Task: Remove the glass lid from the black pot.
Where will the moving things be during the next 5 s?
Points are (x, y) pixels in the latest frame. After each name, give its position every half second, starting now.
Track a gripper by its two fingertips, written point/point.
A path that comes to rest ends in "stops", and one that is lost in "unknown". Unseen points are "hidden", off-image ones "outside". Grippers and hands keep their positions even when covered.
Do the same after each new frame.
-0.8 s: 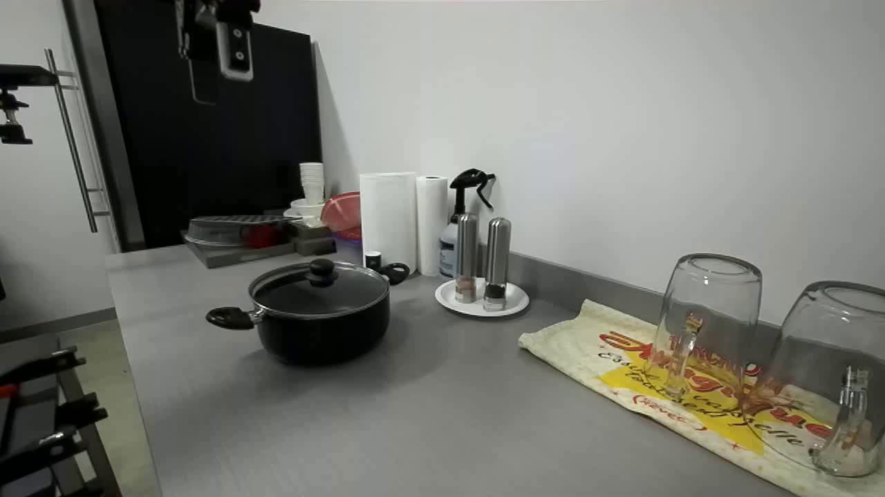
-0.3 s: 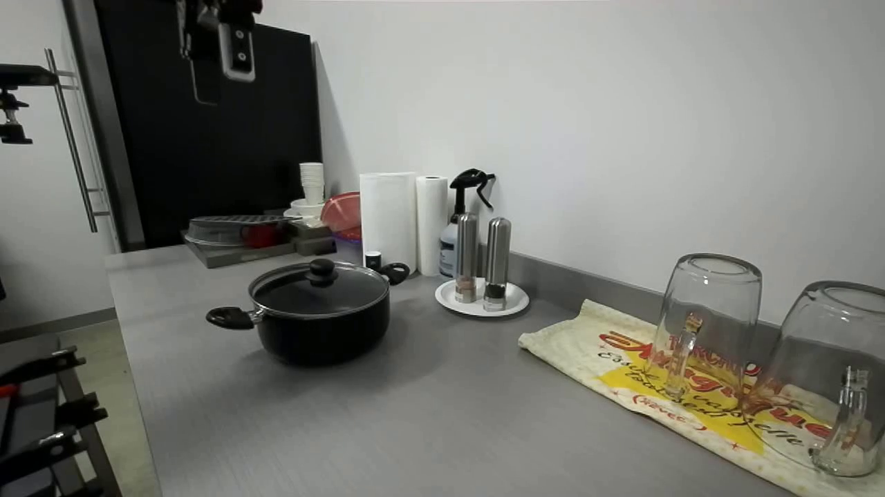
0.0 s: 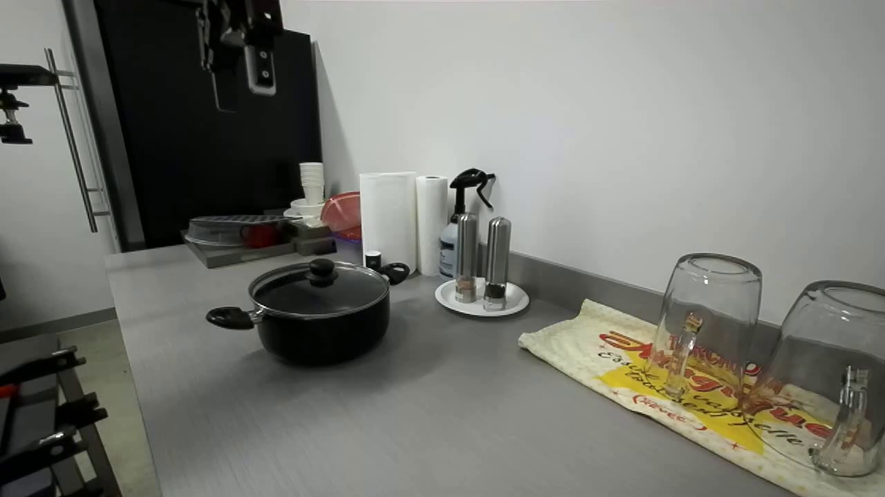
gripper: (263, 92)/(232, 110) (307, 119)/(278, 122) (327, 155)/(306, 150) (321, 184)/(305, 174) (324, 204)/(312, 193) (320, 231)/(310, 219) (319, 249)/(314, 237) (324, 259)/(324, 246) (326, 271)/(328, 258) stops

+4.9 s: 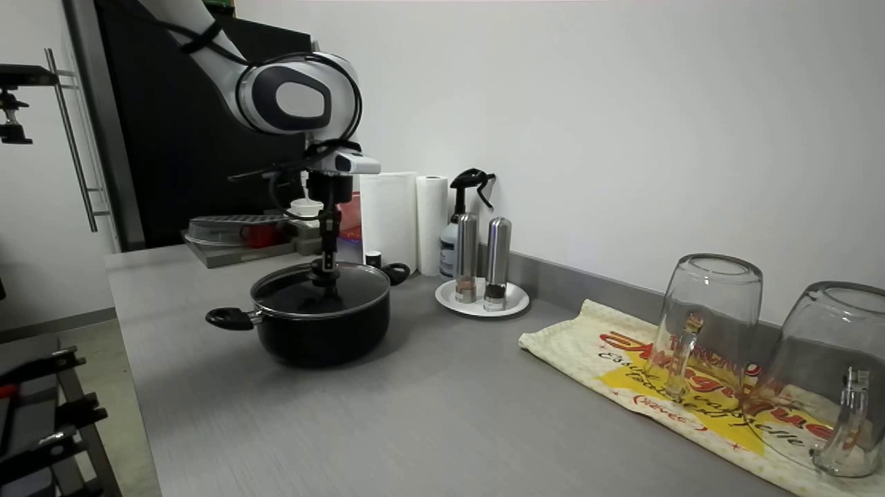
glass lid with black knob: (321, 287) (313, 263) (300, 242) (257, 241) (221, 242) (229, 260) (237, 277) (235, 285) (228, 290) (219, 298) (216, 304)
gripper: (329, 272)/(330, 265) (338, 240)/(335, 235) (309, 221)/(304, 218) (262, 222)/(254, 221) (235, 221)/(223, 221) (245, 237)/(235, 237) (251, 260)/(245, 257) (244, 270)/(243, 266) (237, 273)/(238, 268) (223, 286)/(225, 281) (221, 286)/(223, 281)

